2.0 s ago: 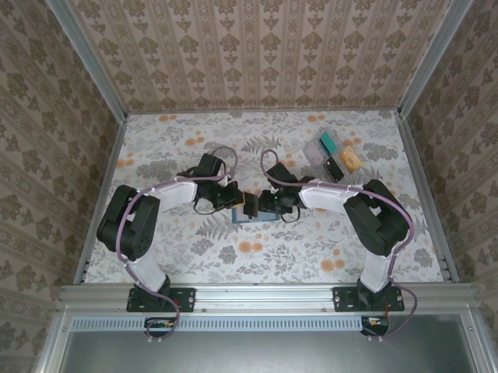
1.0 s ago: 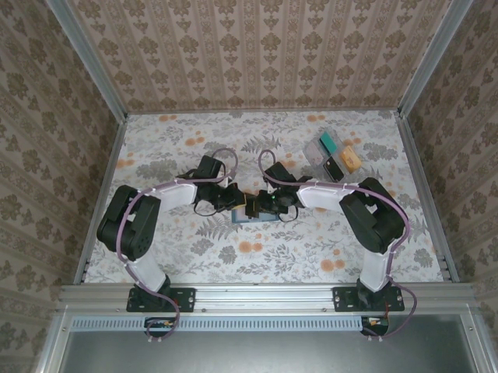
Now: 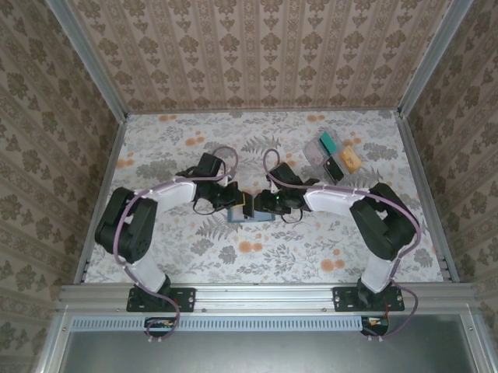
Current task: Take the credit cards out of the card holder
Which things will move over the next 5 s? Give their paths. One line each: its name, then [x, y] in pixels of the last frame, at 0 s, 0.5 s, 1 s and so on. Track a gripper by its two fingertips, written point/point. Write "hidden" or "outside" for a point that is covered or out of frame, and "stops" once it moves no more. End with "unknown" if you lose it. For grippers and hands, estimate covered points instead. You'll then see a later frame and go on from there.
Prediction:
black credit card: [247, 204] [245, 193] [243, 182] [241, 174] [254, 171] [289, 169] [323, 166] [332, 167] [333, 167] stops
robot's left gripper: [243, 203]/[243, 203] [234, 183]/[234, 183] [237, 179]/[237, 178] [235, 176]/[235, 176] [229, 180]/[234, 175] [196, 199]/[216, 189] [186, 199]/[209, 190] stops
robot's right gripper: [256, 207]/[266, 208] [252, 187]/[263, 191] [248, 171]/[254, 177] [245, 171]/[247, 175] [247, 172]/[247, 172] [306, 152]/[307, 152] [331, 154]/[332, 154] [332, 159]/[333, 159] [334, 163]/[335, 163] [333, 164]/[336, 163] [335, 160]/[340, 158]

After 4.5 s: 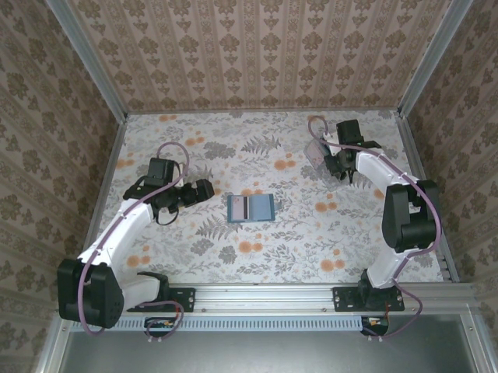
robot's left gripper: [187, 201]/[210, 192] [188, 202]/[210, 192] [188, 201]/[211, 192] [188, 201]/[211, 192] [189, 201]/[211, 192] [192, 203]/[214, 194] [194, 205]/[216, 195] [196, 206]/[218, 197] [202, 207]/[223, 197] [222, 211]/[239, 203] [234, 210]/[241, 207]
robot's right gripper: [333, 164]/[336, 163] [335, 160]/[340, 158] [321, 169]/[329, 167] [329, 170]/[339, 167] [329, 169]/[341, 166] [275, 183]/[288, 181] [241, 207]/[252, 207] [240, 205]/[250, 206] [246, 208]/[255, 210] [252, 205]/[259, 206] [253, 209]/[257, 210]

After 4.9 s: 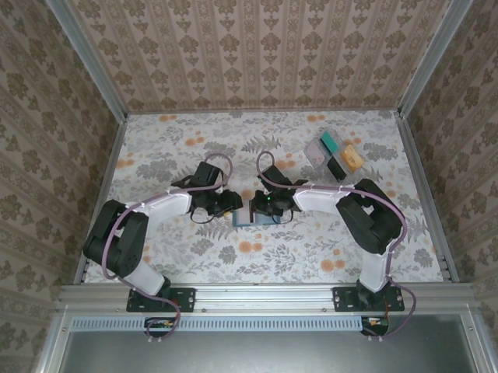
pink card with black stripe: [247, 211] [247, 211] [247, 211] [247, 211] [249, 211] [250, 211] [251, 211] [251, 211] [250, 211] [265, 204] [259, 191]
robot's left gripper: [233, 210]/[241, 206] [236, 211]/[240, 210] [235, 213]/[238, 212] [235, 214]/[238, 213] [235, 214]/[238, 213] [238, 208]/[241, 207] [239, 213]/[242, 212] [240, 213]/[242, 212] [240, 213]/[242, 212] [236, 210]/[241, 208] [235, 194]/[248, 187]
robot's right gripper: [253, 209]/[257, 210] [252, 209]/[256, 210] [251, 209]/[256, 210] [254, 208]/[255, 208] [258, 209]/[259, 209] [257, 209]/[261, 210] [257, 208]/[261, 210] [255, 209]/[260, 210] [255, 209]/[257, 209] [267, 202]/[268, 202] [266, 189]/[266, 190]

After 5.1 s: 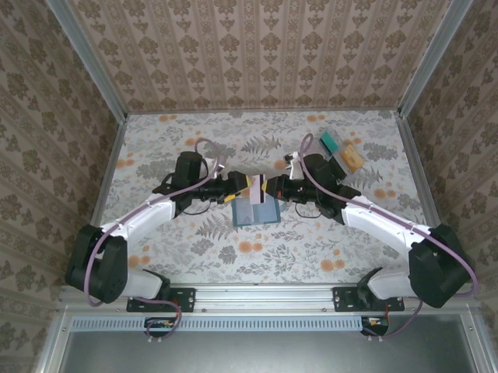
pink card with black stripe: [257, 189] [255, 175] [256, 166] [257, 162] [289, 151] [313, 148] [316, 152] [317, 153] [317, 154] hidden [317, 154]
robot's left gripper: [240, 192]/[250, 184] [250, 178]/[252, 173] [252, 168]/[252, 168] [253, 164]/[253, 161] [222, 187]/[235, 169] [209, 198]/[226, 182] [209, 199]/[225, 184] [209, 200]/[226, 185] [210, 200]/[226, 186] [204, 203]/[222, 189] [199, 209]/[218, 196]
robot's right gripper: [264, 187]/[264, 187] [264, 173]/[264, 173] [261, 164]/[263, 167] [262, 163]/[262, 163] [295, 142]/[296, 142] [314, 145]/[315, 145] [315, 149]/[316, 149] [317, 152]/[317, 152] [314, 152]/[321, 150] [280, 179]/[296, 176] [251, 210]/[268, 205]

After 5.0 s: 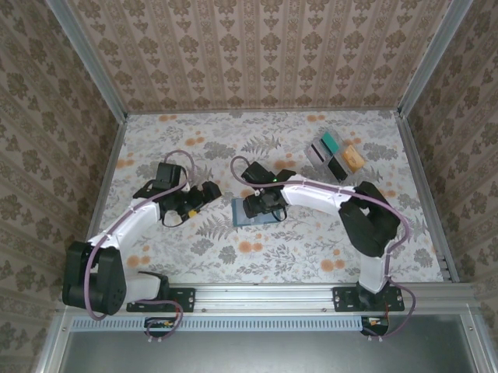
robot's left gripper: [199, 209]/[218, 196] [201, 211]/[220, 197] [207, 213]/[226, 199] [213, 211]/[232, 197] [220, 207]/[232, 197] [232, 206]/[237, 201] [240, 213]/[245, 208] [243, 213]/[248, 208] [247, 210]/[251, 206] [250, 207]/[253, 204] [264, 201]/[271, 195]
robot's right gripper: [251, 210]/[268, 205] [259, 212]/[276, 206] [261, 211]/[274, 208] [260, 210]/[274, 206] [251, 210]/[264, 204] [257, 214]/[267, 209] [259, 212]/[267, 209] [261, 211]/[266, 209] [260, 210]/[265, 209] [260, 206]/[267, 205] [278, 192]/[288, 191]

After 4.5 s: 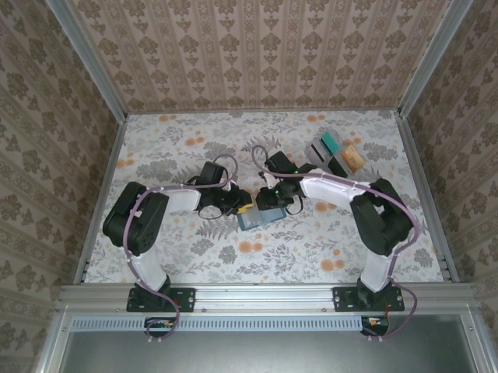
robot's left gripper: [250, 207]/[253, 204] [264, 201]/[271, 195] [255, 198]/[260, 194] [261, 198]/[265, 194] [244, 197]/[247, 194] [239, 209]/[241, 208] [239, 213]/[240, 212] [240, 213]/[241, 213] [238, 213]/[240, 212] [243, 209]/[244, 208] [244, 211]/[244, 211]
robot's right gripper: [260, 206]/[267, 205] [278, 192]/[288, 191] [259, 202]/[266, 201] [257, 206]/[262, 205] [264, 210]/[269, 209] [255, 209]/[260, 209] [255, 209]/[259, 208] [256, 208]/[258, 208] [264, 204]/[264, 204] [261, 205]/[263, 205] [259, 207]/[262, 207]

